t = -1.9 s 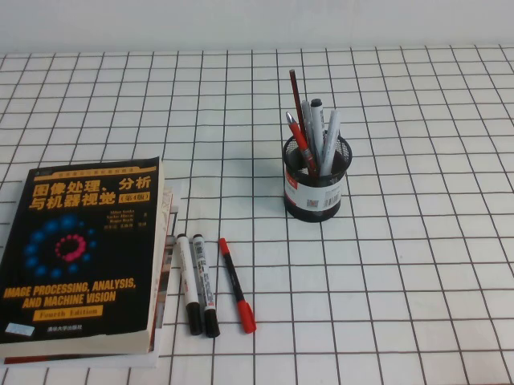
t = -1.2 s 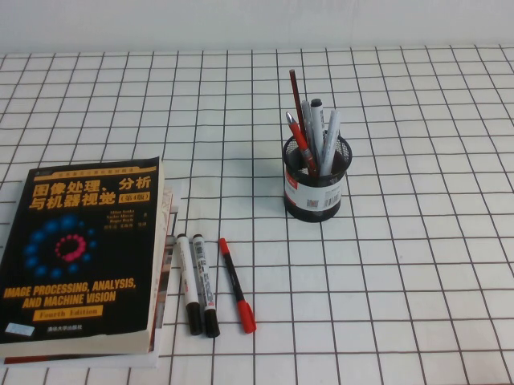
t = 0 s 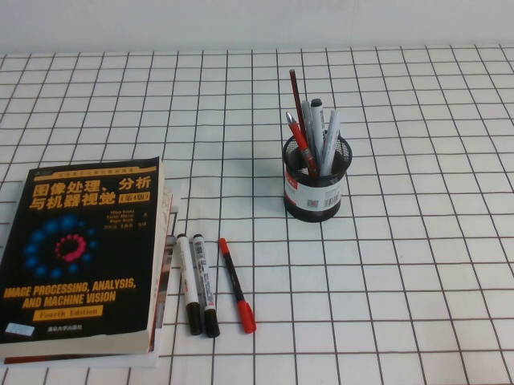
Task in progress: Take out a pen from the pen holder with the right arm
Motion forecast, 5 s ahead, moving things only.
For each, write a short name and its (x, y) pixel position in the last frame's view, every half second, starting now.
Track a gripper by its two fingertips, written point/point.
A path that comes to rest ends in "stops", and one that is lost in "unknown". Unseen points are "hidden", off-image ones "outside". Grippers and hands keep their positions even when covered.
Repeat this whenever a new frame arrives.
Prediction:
translucent white pen: (328, 159) (328, 159) (328, 159) (328, 159) (328, 159) (328, 159) (328, 159) (329, 158) (332, 156) (337, 139) (331, 141)
black robot gripper: outside outside outside outside (366, 205)/(370, 171) (324, 181)/(338, 139) (309, 153)/(329, 120) (306, 150)/(327, 123) (303, 147)/(328, 122) (306, 127)/(334, 99) (302, 117)/(316, 90)

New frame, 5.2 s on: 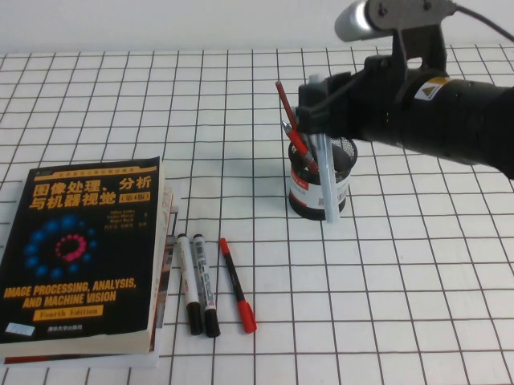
translucent white pen: (324, 149) (314, 274) (264, 278) (256, 270) (247, 278) stops
black robot gripper: (298, 120)/(302, 95) (272, 231)/(261, 205) (230, 241)/(212, 223) (227, 233)/(209, 217) (242, 230)/(228, 214) (280, 217)/(275, 204) (360, 274)/(349, 242) (408, 309)/(394, 265) outside outside outside

